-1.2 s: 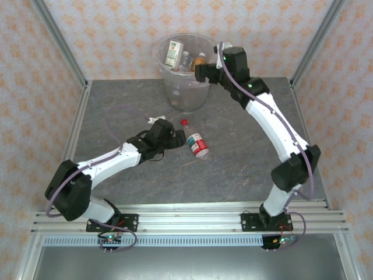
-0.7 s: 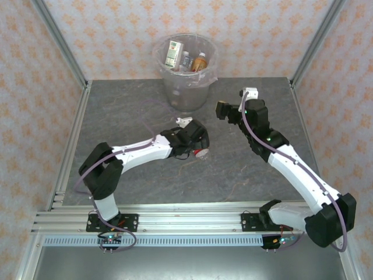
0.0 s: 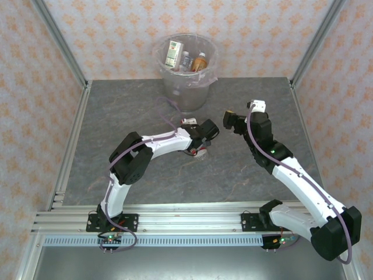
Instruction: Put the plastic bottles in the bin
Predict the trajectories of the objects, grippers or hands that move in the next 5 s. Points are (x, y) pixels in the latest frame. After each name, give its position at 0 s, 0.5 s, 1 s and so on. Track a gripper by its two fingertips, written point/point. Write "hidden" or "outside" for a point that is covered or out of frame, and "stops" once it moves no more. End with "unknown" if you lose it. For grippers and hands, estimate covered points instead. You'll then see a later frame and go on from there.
clear plastic bottle with red cap: (194, 141) (194, 141) (195, 140) (197, 133) (199, 120) (203, 93) (200, 72) (196, 53) (192, 41) (193, 57) (193, 60)
robot's left gripper: (182, 143)/(202, 139) (185, 142)/(201, 140) (189, 141)/(201, 139) (192, 135)/(203, 134) (195, 120)/(206, 120) (200, 96)/(211, 98) (199, 55)/(211, 55) (196, 34)/(207, 33) (181, 33)/(192, 34) (180, 36)/(203, 41) (165, 46)/(190, 49)
robot's right gripper: (230, 112)/(252, 115) (231, 113)/(253, 116) (231, 113)/(254, 116) (231, 113)/(254, 116) (231, 113)/(253, 116) (231, 113)/(253, 116) (231, 115)/(253, 117) (231, 118)/(253, 121) (232, 119)/(254, 122) (232, 118)/(254, 122) (235, 120)/(257, 123)

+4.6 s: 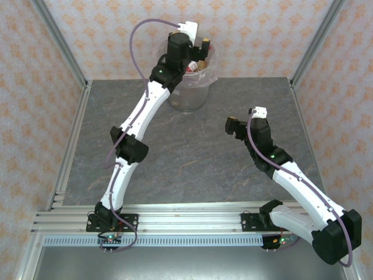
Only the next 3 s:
robot's left gripper: (179, 35)/(202, 39) (158, 54)/(183, 56) (112, 97)/(137, 92) (101, 135)/(122, 131) (108, 136)/(128, 132) stops
robot's right gripper: (232, 118)/(254, 122) (237, 121)/(260, 124) (253, 127)/(276, 132) (259, 133)/(280, 139) (253, 130)/(274, 134) (251, 131)/(270, 135) (253, 126)/(273, 131)

